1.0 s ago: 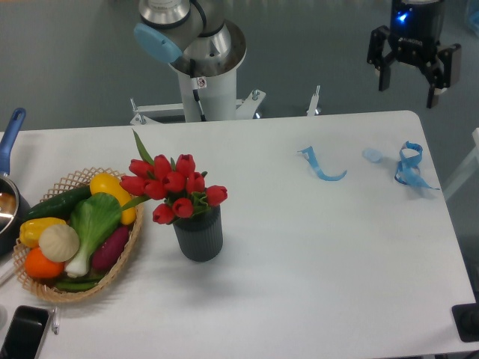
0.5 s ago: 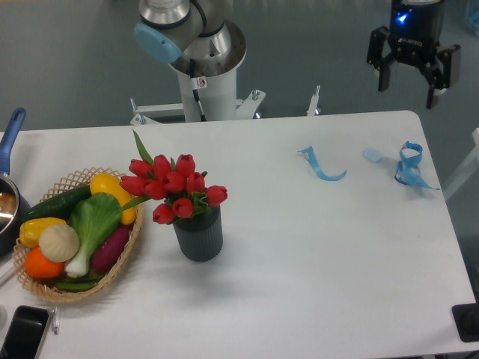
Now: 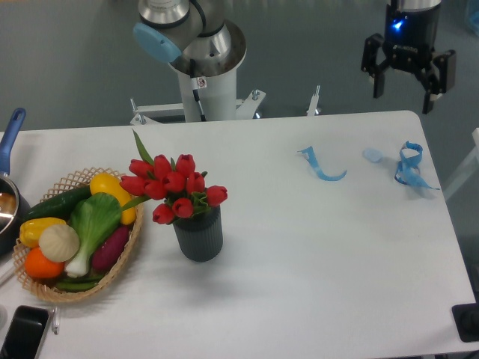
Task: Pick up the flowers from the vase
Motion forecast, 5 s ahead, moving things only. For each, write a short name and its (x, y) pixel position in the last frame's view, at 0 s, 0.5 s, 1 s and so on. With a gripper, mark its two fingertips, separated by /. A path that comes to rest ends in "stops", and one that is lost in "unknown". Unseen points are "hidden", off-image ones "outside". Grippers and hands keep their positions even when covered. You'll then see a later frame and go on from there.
gripper: (426, 110)/(380, 96) (414, 118)/(365, 108) (404, 126)/(354, 119) (376, 150)/(326, 144) (325, 178)/(279, 163) (286, 190)/(244, 168) (251, 195)/(215, 170) (227, 200)/(194, 172) (211, 208)/(180, 178) (203, 213)/(173, 182) (203, 221)/(172, 191)

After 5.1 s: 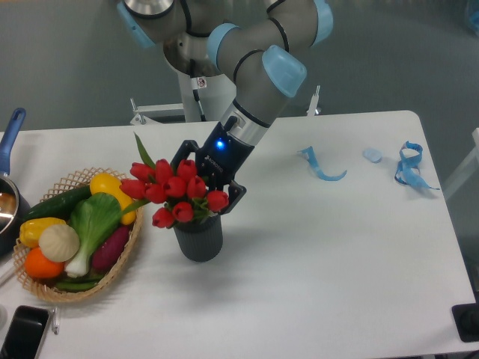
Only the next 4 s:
red tulip bouquet: (176, 194) (175, 199) (174, 193) (182, 171) (196, 153) (207, 140) (230, 125) (270, 118) (349, 136)
gripper: (201, 221)/(173, 193) (195, 219)/(176, 200) (194, 213)/(175, 195) (200, 196)/(179, 178) (208, 184)/(183, 166) (215, 174)/(190, 155) (239, 162)/(210, 143) (268, 149)/(238, 131) (356, 174)/(323, 158)

